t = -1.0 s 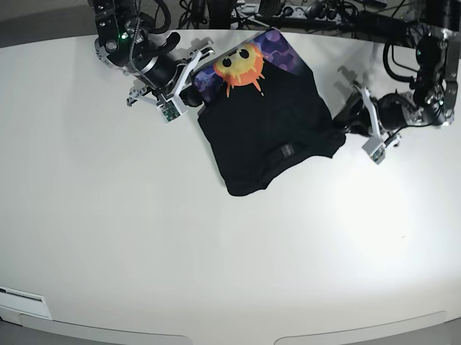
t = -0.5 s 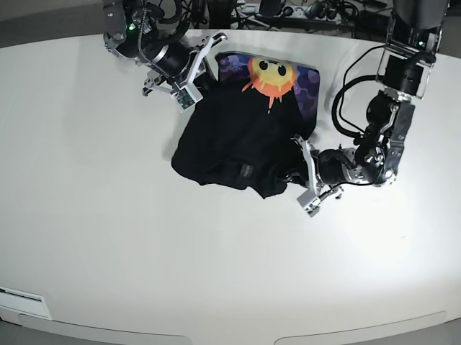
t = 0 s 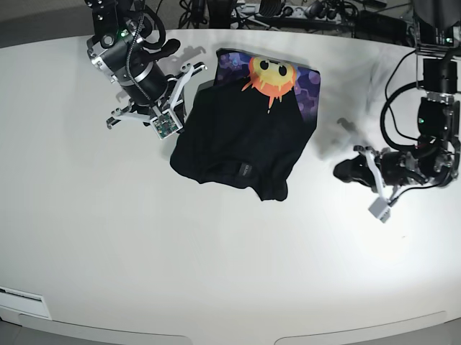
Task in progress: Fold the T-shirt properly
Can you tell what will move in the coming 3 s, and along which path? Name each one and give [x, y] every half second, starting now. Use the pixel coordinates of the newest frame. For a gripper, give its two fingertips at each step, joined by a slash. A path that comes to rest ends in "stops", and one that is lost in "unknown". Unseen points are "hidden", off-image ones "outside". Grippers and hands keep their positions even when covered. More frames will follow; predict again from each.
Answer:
robot's left gripper: [332, 176]/[332, 176] [355, 134]/[355, 133] [367, 79]/[366, 79] outside outside [343, 11]/[342, 11] [291, 9]/[290, 9]
robot's right gripper: [188, 131]/[187, 132] [124, 133]/[122, 134] [94, 64]/[93, 65] outside outside [110, 8]/[109, 8] [156, 14]/[156, 14]

